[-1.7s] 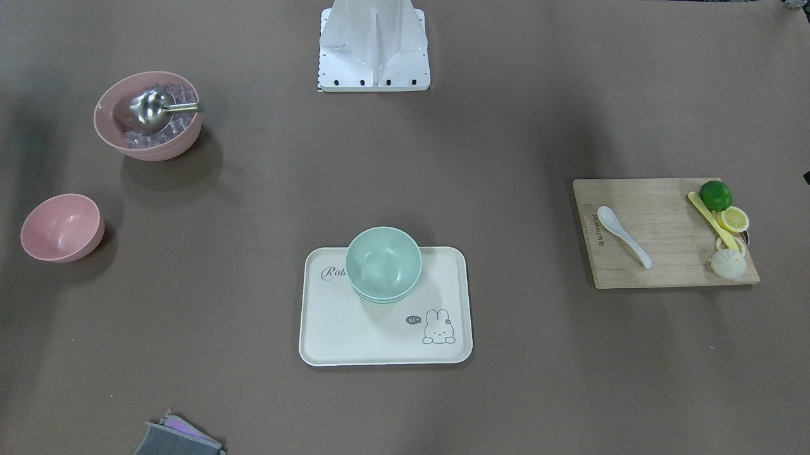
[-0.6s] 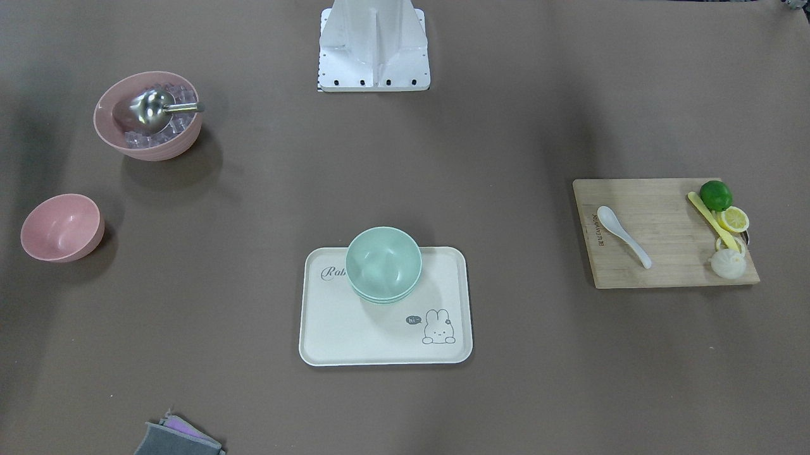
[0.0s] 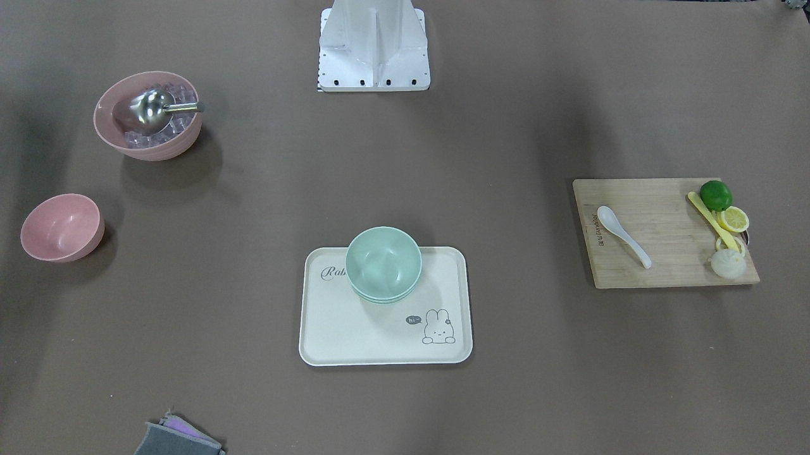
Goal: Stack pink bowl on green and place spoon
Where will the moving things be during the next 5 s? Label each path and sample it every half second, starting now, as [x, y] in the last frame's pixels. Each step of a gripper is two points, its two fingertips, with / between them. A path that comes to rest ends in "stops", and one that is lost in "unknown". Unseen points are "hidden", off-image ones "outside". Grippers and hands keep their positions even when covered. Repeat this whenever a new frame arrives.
small empty pink bowl: [62, 227] [62, 227] [62, 227] [62, 227] [62, 227] [72, 231] [84, 234] [185, 239] [272, 239] [319, 232] [367, 225]
robot's left gripper: outside outside outside/[802, 163] outside/[768, 171] [806, 179]/[763, 175] [805, 179]/[762, 175] [789, 187]/[746, 184] [739, 216]/[697, 221] [676, 225]/[643, 234] [642, 232]/[617, 242] [627, 241]/[613, 247]
robot's right gripper: outside outside outside [17, 229]/outside [38, 233]/outside [33, 235]/[19, 237] [49, 239]/[46, 239] [148, 252]/[146, 252] [264, 234]/[262, 233] [319, 224]/[317, 224] [337, 225]/[335, 224]

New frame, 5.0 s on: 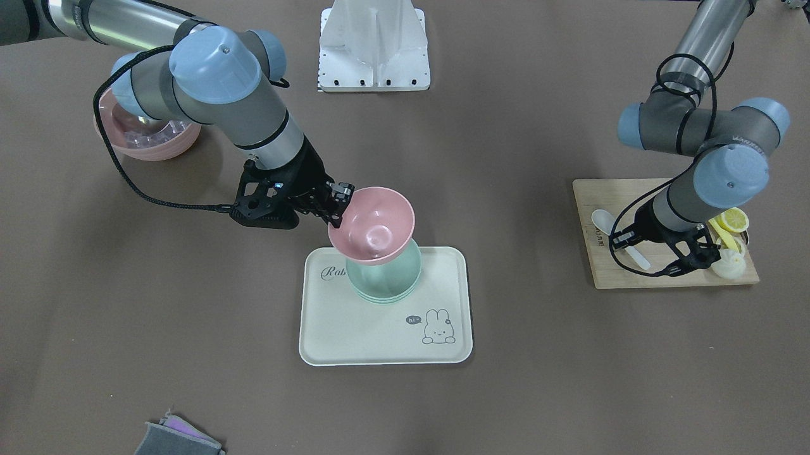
small empty pink bowl: [371, 225] [372, 232] [376, 243] [381, 258] stops
white soup spoon: [619, 238] [605, 240] [585, 243] [545, 250] [491, 259] [444, 268] [422, 272] [400, 277] stops
robot's left gripper: [626, 242]/[613, 246] [611, 242]/[608, 243] [586, 245]/[583, 246] [551, 252]/[548, 253] [505, 266]/[502, 268] [432, 268]/[429, 270] [391, 261]/[382, 264] [455, 236]/[422, 242] [631, 216]/[592, 210] [801, 195]/[753, 184] outside
robot's right gripper: [338, 225]/[335, 224] [342, 227]/[340, 227] [342, 240]/[339, 239] [357, 239]/[341, 238] [317, 240]/[272, 237] [211, 242]/[166, 242] [179, 246]/[133, 247] [150, 253]/[104, 253] [32, 259]/outside outside outside

